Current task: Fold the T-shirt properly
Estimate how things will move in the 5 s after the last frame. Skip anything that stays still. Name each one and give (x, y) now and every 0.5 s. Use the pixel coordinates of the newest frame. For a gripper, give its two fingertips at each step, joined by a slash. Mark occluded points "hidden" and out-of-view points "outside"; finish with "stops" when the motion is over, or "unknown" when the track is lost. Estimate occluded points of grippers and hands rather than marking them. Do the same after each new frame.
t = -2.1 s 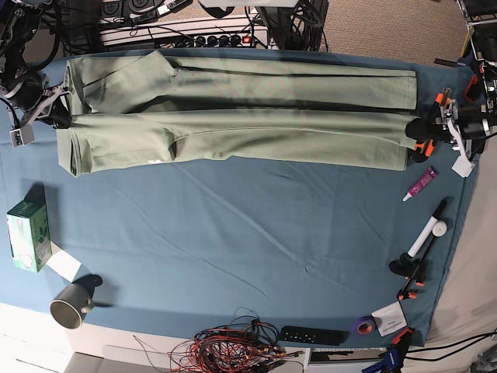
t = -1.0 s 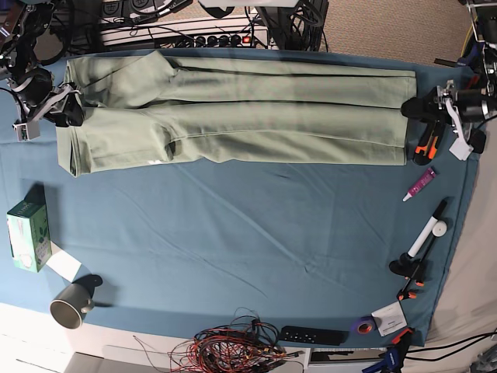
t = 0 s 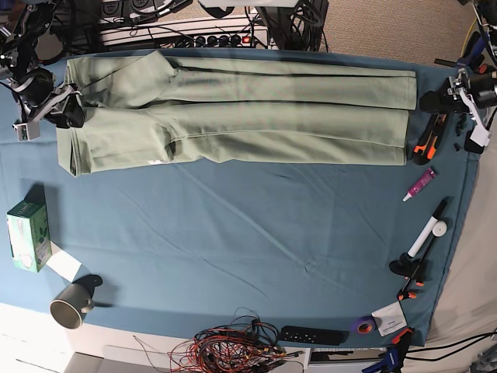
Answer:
green polo T-shirt: (233, 112) (233, 112) (233, 112) (223, 112) (196, 111) (180, 111) stops
orange and black utility knife: (433, 126) (433, 127) (433, 129) (430, 132) (424, 134) stops
robot's left gripper: (431, 114)/(423, 113) (420, 114)/(411, 113) (397, 120)/(388, 118) (386, 124)/(385, 124) (286, 120)/(285, 118) (204, 115)/(202, 112) (201, 116)/(198, 109) (203, 125)/(202, 124) (231, 135)/(231, 135) (210, 124)/(210, 124) (183, 145)/(183, 145)

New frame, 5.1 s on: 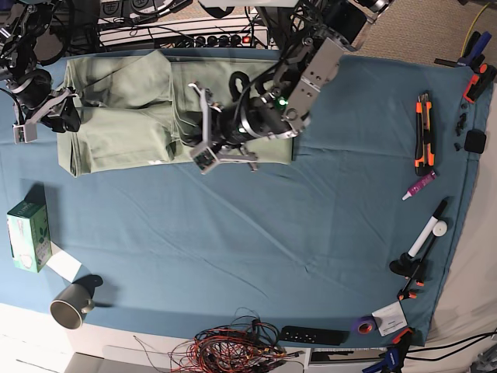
green polo T-shirt: (177, 111) (177, 111) (177, 111) (177, 111) (177, 111) (177, 111) (177, 111) (178, 111) (181, 110) (188, 108) (200, 108)
robot's left gripper: (189, 146)/(189, 145) (226, 151)/(226, 150) (198, 149)/(197, 149) (181, 124)/(181, 123) (205, 123)/(205, 123) (205, 123)/(205, 123) (205, 123)/(205, 123) (206, 123)/(206, 123) (207, 123)/(206, 123) (227, 147)/(227, 147) (285, 146)/(285, 146)
robot's right gripper: (81, 122)/(69, 123) (81, 122)/(69, 124) (88, 132)/(76, 133) (76, 132)/(64, 133) (58, 123)/(42, 119) (72, 135)/(59, 129) (95, 134)/(82, 131) (102, 125)/(88, 123) (110, 118)/(96, 117) (116, 110)/(115, 109) (144, 102)/(142, 103)

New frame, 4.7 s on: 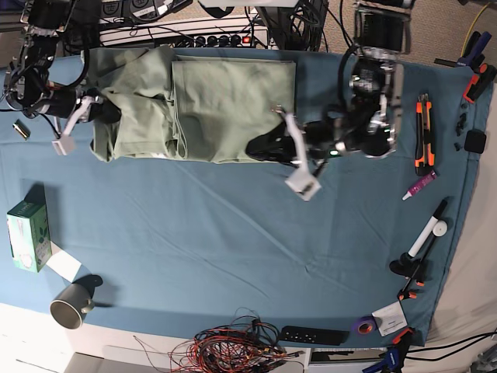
green polo T-shirt: (192, 106) (206, 109) (221, 111) (232, 113) (234, 113) (234, 112) (234, 109) (235, 107) stops
robot's left gripper: (250, 156)/(249, 156) (289, 140)/(289, 140) (289, 140)/(289, 140) (300, 139)/(299, 139) (300, 139)/(300, 139) (300, 148)/(300, 148) (315, 154)/(308, 147) (342, 171)/(335, 165) (342, 140)/(332, 133) (341, 121)/(332, 114) (341, 112)/(332, 105)
robot's right gripper: (120, 108)/(118, 108) (170, 96)/(168, 98) (226, 109)/(223, 111) (259, 126)/(256, 129) (269, 119)/(266, 121) (276, 129)/(272, 131) (329, 108)/(312, 126) (248, 151)/(227, 163) (171, 152)/(144, 161) (180, 149)/(162, 152) (214, 136)/(197, 145)

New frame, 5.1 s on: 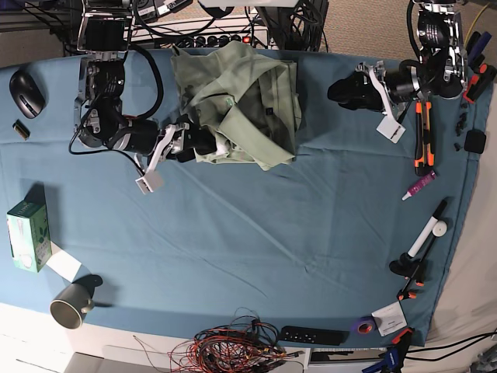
green polo T-shirt: (238, 106) (235, 107) (231, 108) (231, 109) (236, 113) (240, 116) (244, 123) (246, 134) (248, 145) stops
robot's left gripper: (341, 108)/(331, 101) (334, 96)/(325, 90) (287, 82)/(276, 71) (266, 70)/(264, 68) (301, 110)/(299, 109) (302, 132)/(300, 130) (288, 170)/(285, 168) (291, 195)/(289, 193) (311, 220)/(294, 206) (314, 207)/(312, 205) (292, 131)/(291, 131)
robot's right gripper: (214, 139)/(196, 148) (183, 158)/(183, 158) (181, 159)/(180, 159) (181, 158)/(180, 159) (182, 146)/(181, 146) (180, 108)/(179, 108) (185, 74)/(184, 75) (182, 73)/(181, 73) (181, 76)/(170, 82) (185, 117)/(180, 120) (219, 149)/(218, 150)

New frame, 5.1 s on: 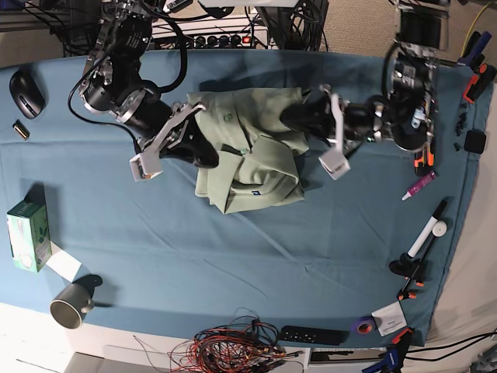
robot's left gripper: (283, 124)/(283, 123) (278, 117)/(278, 117) (283, 87)/(283, 87) (292, 118)/(291, 117) (296, 121)/(296, 121) (296, 122)/(296, 121) (346, 152)/(346, 152) (390, 80)/(389, 80) (363, 9)/(363, 8) (352, 14)/(351, 14) (341, 23)/(340, 23)
robot's right gripper: (217, 155)/(216, 155) (231, 146)/(231, 147) (201, 142)/(201, 142) (197, 146)/(196, 146) (219, 111)/(219, 111) (197, 104)/(197, 104) (182, 86)/(181, 86) (111, 50)/(110, 50) (139, 4)/(139, 4) (173, 5)/(172, 5) (202, 24)/(201, 24)

